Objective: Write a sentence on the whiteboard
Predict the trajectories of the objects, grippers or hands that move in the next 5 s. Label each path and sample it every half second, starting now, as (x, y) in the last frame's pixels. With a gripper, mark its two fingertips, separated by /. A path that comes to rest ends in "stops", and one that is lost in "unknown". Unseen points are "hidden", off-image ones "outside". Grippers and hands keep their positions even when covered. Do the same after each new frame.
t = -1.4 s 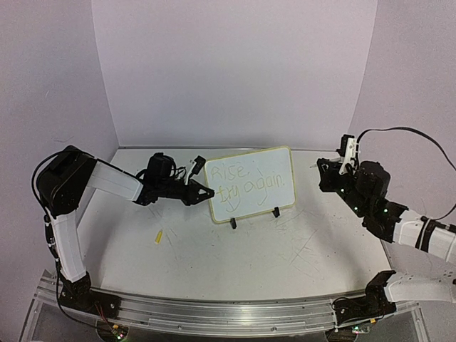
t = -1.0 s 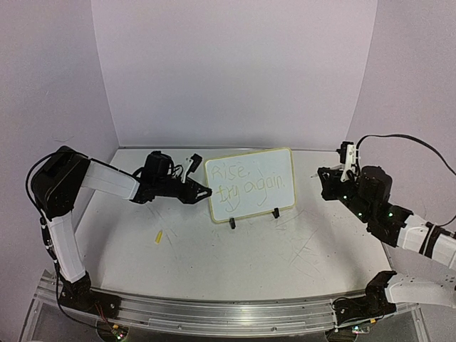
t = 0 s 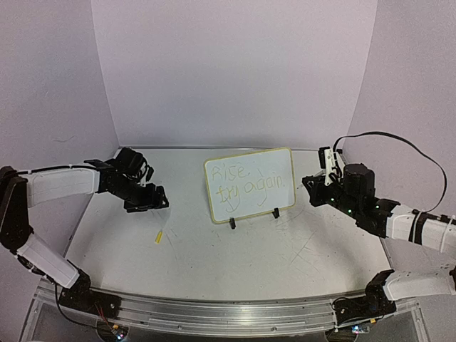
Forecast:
yellow marker cap: (158, 237) (158, 237) (159, 234) (164, 217) (191, 207) (207, 215) (208, 216) (208, 216) (203, 218) (194, 218) (190, 212)
white marker pen: (311, 178) (308, 179) (305, 180) (300, 177) (276, 174) (235, 191) (228, 194) (224, 196) (216, 200) (207, 200) (200, 192)
robot's left gripper: (147, 209)/(168, 206) (151, 230)/(167, 231) (152, 239)/(162, 241) (154, 236)/(158, 237) (190, 208)/(192, 210) (207, 215)/(208, 218) (207, 216)/(208, 219) (207, 216)/(208, 219) (201, 219)/(202, 222) (190, 221)/(192, 224) (188, 217)/(190, 220)
robot's right gripper: (304, 180)/(305, 179) (299, 181)/(300, 181) (298, 182)/(299, 181) (296, 177)/(298, 176) (268, 177)/(269, 176) (223, 197)/(224, 196) (218, 198)/(219, 197) (215, 203)/(216, 202) (205, 208)/(206, 207) (193, 213)/(194, 213) (196, 207)/(199, 206)

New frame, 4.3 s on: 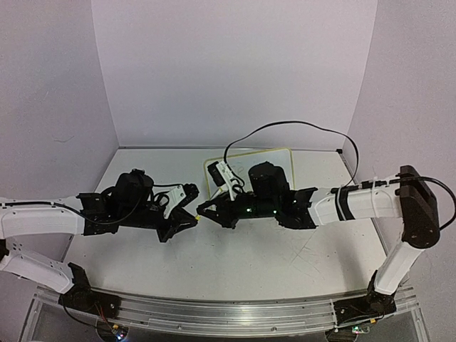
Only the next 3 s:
yellow marker cap: (196, 220) (191, 214) (196, 219) (220, 242) (245, 261) (240, 263) (239, 263)
white marker pen: (209, 203) (203, 195) (206, 199) (233, 225) (263, 253) (258, 259) (257, 259)
robot's left gripper: (194, 219)/(196, 222) (183, 225)/(185, 228) (179, 217)/(181, 219) (216, 243)/(218, 245) (240, 263)/(242, 266) (223, 211)/(236, 227) (137, 98)/(170, 98)
robot's right gripper: (198, 212)/(199, 211) (186, 218)/(187, 217) (237, 171)/(250, 169) (284, 155)/(310, 151) (332, 133)/(358, 135) (327, 135)/(356, 136) (349, 106)/(379, 110)

